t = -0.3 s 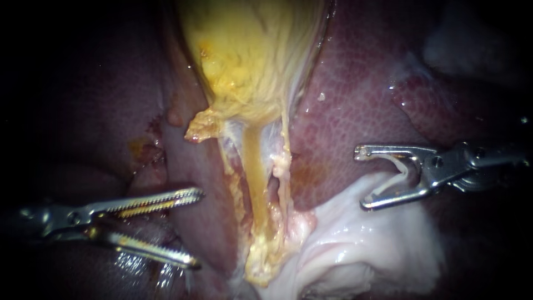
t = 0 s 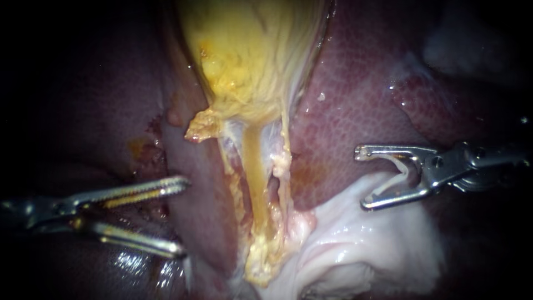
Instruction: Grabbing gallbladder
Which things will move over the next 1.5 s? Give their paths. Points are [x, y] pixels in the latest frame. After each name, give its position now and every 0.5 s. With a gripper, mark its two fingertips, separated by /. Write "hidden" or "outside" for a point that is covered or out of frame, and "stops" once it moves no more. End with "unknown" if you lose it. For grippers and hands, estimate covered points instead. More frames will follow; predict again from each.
left gripper: [187, 182]/[183, 252] [179, 118]/[177, 179] [207, 97]/[209, 155] [218, 122]/[221, 132]

